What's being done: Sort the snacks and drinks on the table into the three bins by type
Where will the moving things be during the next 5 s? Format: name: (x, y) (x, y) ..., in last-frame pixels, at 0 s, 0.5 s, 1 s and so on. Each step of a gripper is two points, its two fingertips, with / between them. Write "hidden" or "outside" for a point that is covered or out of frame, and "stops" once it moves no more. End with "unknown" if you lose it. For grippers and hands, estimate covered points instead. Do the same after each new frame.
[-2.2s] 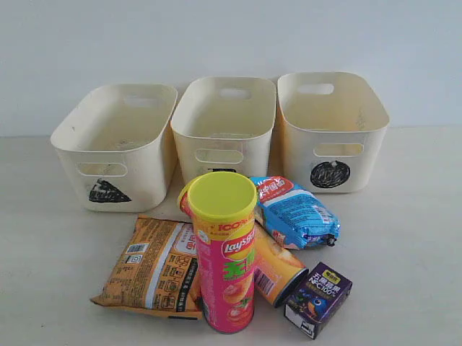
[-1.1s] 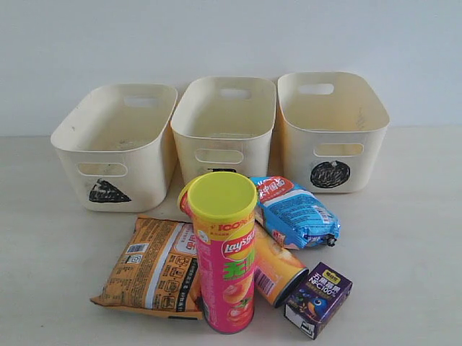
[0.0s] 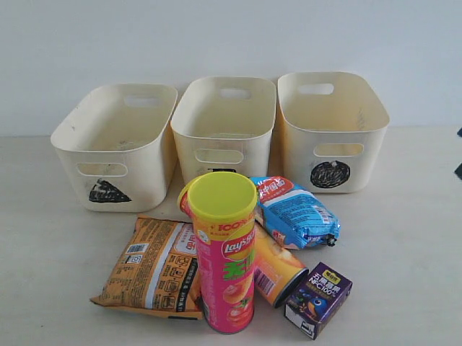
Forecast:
blue noodle packet: (294, 213) (294, 213) (294, 213) (294, 213) (292, 210) (290, 209) (290, 211) (312, 192) (342, 165) (377, 70) (366, 61)
yellow chip can: (242, 241) (242, 241) (242, 241) (242, 241) (239, 239) (236, 236) stops
robot's right gripper: outside (375, 126)/(375, 126) (316, 172)/(318, 205) (316, 206)/(319, 258) (305, 193)/(310, 241) (302, 200)/(311, 239) (296, 209)/(300, 225) (310, 214)/(317, 228) (356, 155)/(369, 163) (379, 48)/(396, 45) (360, 51)/(374, 44)

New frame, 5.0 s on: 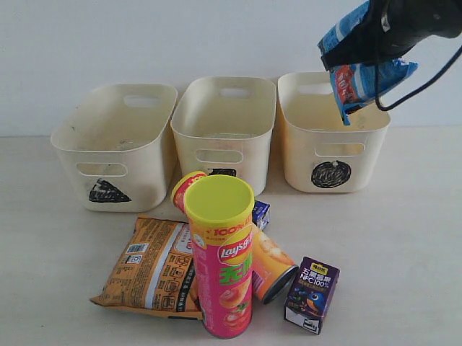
blue noodle packet: (366, 61) (344, 105) (336, 142) stops
purple juice carton: (311, 295) (311, 295) (311, 295) (311, 295) (311, 295) (311, 295) (311, 295) (311, 295) (311, 295) (311, 295) (308, 285)
robot's right gripper: (360, 51)/(374, 44) (334, 77)/(359, 68) (376, 62)/(378, 61) (325, 92)/(325, 92) (328, 114)/(328, 114) (358, 220)/(358, 220) (323, 290)/(376, 278) (294, 279)/(352, 284) (291, 266)/(348, 274) (295, 290)/(353, 299) (288, 289)/(342, 300)

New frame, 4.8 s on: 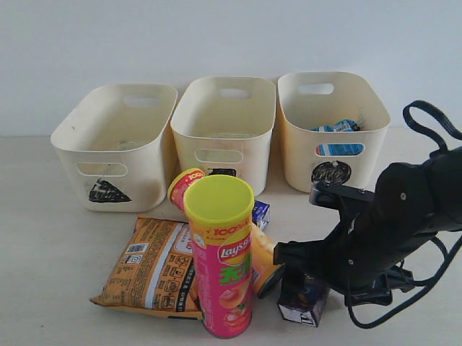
purple juice carton: (306, 290) (318, 287) (333, 243) (309, 128) (260, 73) (231, 93) (229, 142) (231, 160) stops
robot's right gripper: (292, 290)/(348, 300) (306, 296)/(326, 299) (316, 279)/(337, 279) (297, 110)/(318, 109) (238, 93)/(255, 90) (222, 97)/(236, 94) (209, 106)/(252, 94) (255, 86)/(256, 85) (291, 97)/(291, 97) (381, 144)/(381, 144) outside

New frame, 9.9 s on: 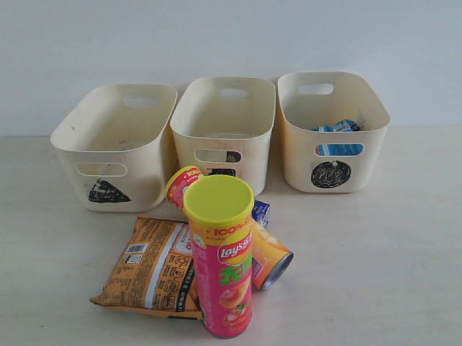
pink Lay's chip can: (222, 255) (222, 255) (222, 255) (222, 255) (222, 255) (222, 255) (222, 255) (218, 219) (151, 91) (105, 36) (101, 48)
robot's left gripper: outside outside outside (79, 181)/(107, 185) (151, 204)/(172, 280) (191, 193)/(224, 253) (205, 214)/(236, 270) (215, 225)/(234, 261) (121, 69)/(162, 94) outside (62, 4)/(107, 8)

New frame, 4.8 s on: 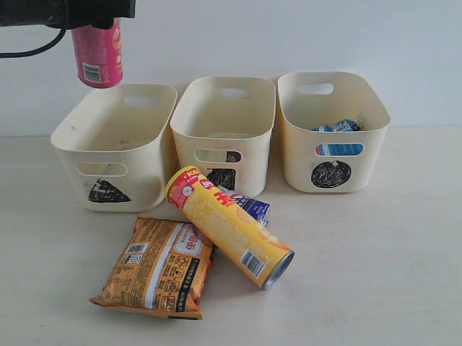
pink Lay's chip can: (95, 31) (110, 74) (126, 116) (114, 112) stops
robot's left gripper: outside/(113, 1) (85, 41)/(125, 42) (85, 79)/(142, 82) (28, 9)/(99, 9) (13, 1)/(18, 1) (26, 35)/(29, 35) (102, 242)/(104, 243) (177, 193)/(214, 178) (166, 197)/(218, 167) (186, 199)/(232, 171) (190, 213)/(233, 187)

